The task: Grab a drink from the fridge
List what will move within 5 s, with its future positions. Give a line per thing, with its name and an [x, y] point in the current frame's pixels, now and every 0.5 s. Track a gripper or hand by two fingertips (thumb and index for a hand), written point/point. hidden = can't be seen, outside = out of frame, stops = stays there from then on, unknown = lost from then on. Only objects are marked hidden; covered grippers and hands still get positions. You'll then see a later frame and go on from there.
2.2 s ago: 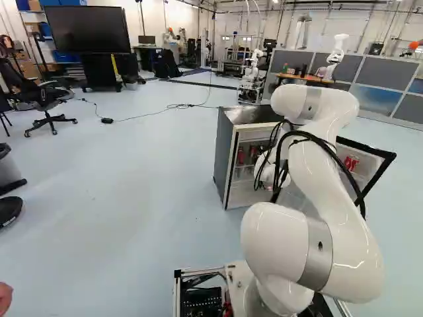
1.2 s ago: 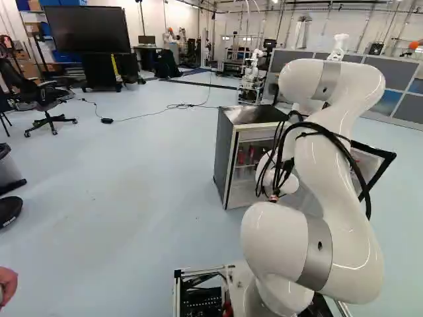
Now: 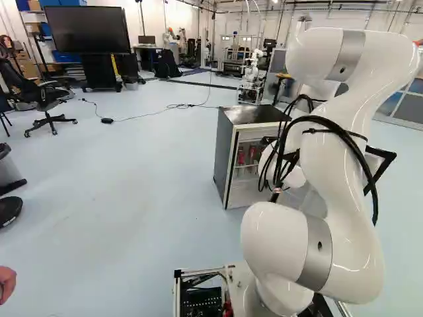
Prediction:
red soda can: hidden hidden hidden hidden [268, 137] [268, 133] [268, 126] [267, 119] [265, 115] [262, 114] [259, 114]
robot's right gripper: [259, 156]/[268, 157] [261, 151]/[269, 152] [262, 145]/[271, 146] [263, 140]/[273, 140] [265, 134]/[274, 134] [265, 128]/[275, 128] [264, 122]/[274, 122] [263, 116]/[273, 115] [261, 113]/[270, 112] [259, 112]/[267, 112] [256, 111]/[264, 110]

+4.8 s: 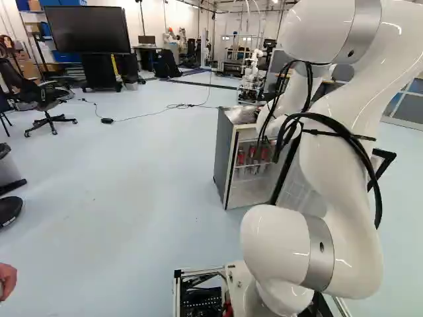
human hand: [2, 287]/[2, 300] [2, 287]/[2, 300] [1, 287]/[3, 300] [1, 288]/[2, 301] [1, 289]/[2, 301] [1, 288]/[2, 301] [2, 288]/[2, 301] [2, 287]/[2, 300] [2, 287]/[2, 300] [1, 306]/[4, 316] [2, 301]/[6, 316]
robot's right gripper: [257, 112]/[265, 111] [254, 109]/[262, 109] [252, 108]/[259, 107] [248, 108]/[263, 107] [247, 108]/[268, 106] [254, 104]/[277, 102] [265, 99]/[289, 97] [275, 101]/[300, 100] [285, 103]/[311, 102] [296, 104]/[324, 105] [308, 106]/[336, 108]

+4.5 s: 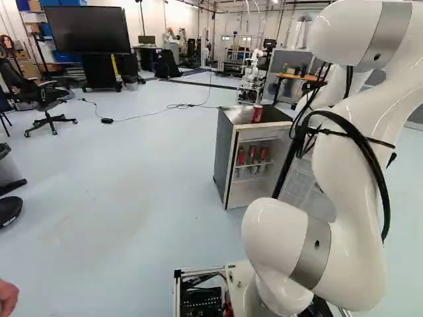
human hand: [1, 306]/[4, 316] [2, 301]/[6, 316] [3, 295]/[7, 315] [4, 290]/[8, 313] [5, 285]/[9, 308] [5, 281]/[10, 305] stops
robot's right gripper: [296, 104]/[324, 105] [308, 106]/[336, 108] [318, 107]/[347, 110] [328, 109]/[358, 113] [334, 115]/[364, 119] [336, 120]/[366, 124] [336, 125]/[366, 129] [332, 126]/[361, 131] [330, 127]/[358, 131] [333, 128]/[362, 132] [335, 132]/[364, 137]

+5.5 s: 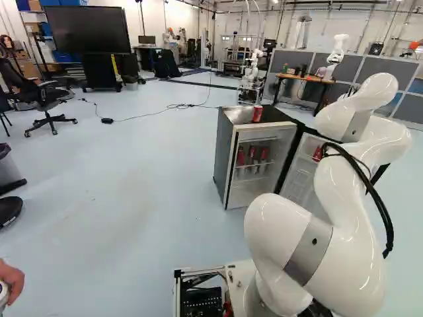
black mini fridge door: [328, 179] [328, 179] [328, 179] [327, 180] [325, 181] [321, 184] [315, 186] [307, 187] [298, 188] [288, 188] [278, 186]
human hand: [3, 282]/[9, 304] [3, 283]/[5, 308] [3, 283]/[5, 308] [3, 283]/[6, 308] [4, 283]/[6, 308] [3, 283]/[6, 309] [2, 284]/[4, 310] stops
robot's right gripper: [337, 133]/[365, 137] [337, 136]/[364, 141] [335, 142]/[363, 147] [334, 148]/[362, 154] [334, 154]/[364, 161] [334, 160]/[365, 167] [328, 162]/[360, 170] [322, 164]/[353, 172] [315, 166]/[346, 174] [306, 167]/[337, 174] [297, 166]/[327, 172]

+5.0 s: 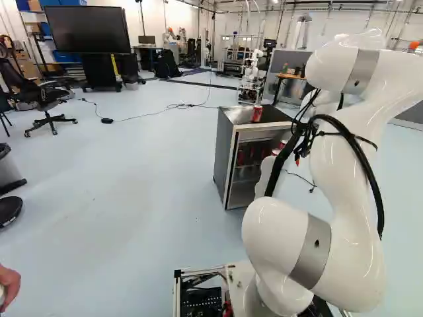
black mini fridge door: [278, 186] [270, 183] [265, 179] [262, 176] [260, 172] [259, 170] stops
robot's right gripper: [297, 166]/[327, 172] [289, 164]/[317, 168] [280, 160]/[307, 164] [272, 156]/[297, 158] [264, 150]/[288, 151] [259, 147]/[283, 147] [258, 146]/[281, 147] [258, 148]/[282, 148] [260, 151]/[285, 152] [260, 147]/[285, 148] [253, 139]/[278, 139]

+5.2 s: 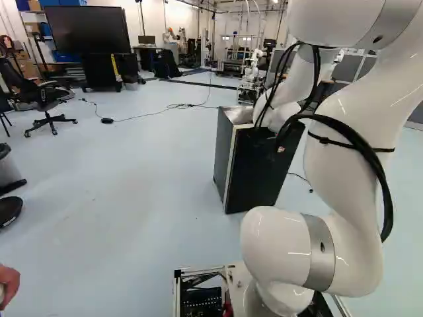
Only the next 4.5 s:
human hand: [1, 287]/[2, 308] [1, 287]/[1, 308] [1, 287]/[1, 308] [1, 286]/[1, 307] [1, 286]/[1, 307] [1, 286]/[1, 307] [1, 286]/[1, 307] [1, 286]/[1, 307] [1, 266]/[1, 283] outside
robot's right gripper: [251, 135]/[275, 135] [248, 123]/[272, 123] [246, 114]/[269, 113] [246, 110]/[268, 109] [247, 108]/[269, 107] [251, 107]/[264, 106] [254, 105]/[262, 105] [255, 100]/[263, 99] [256, 94]/[264, 94] [255, 94]/[263, 94]

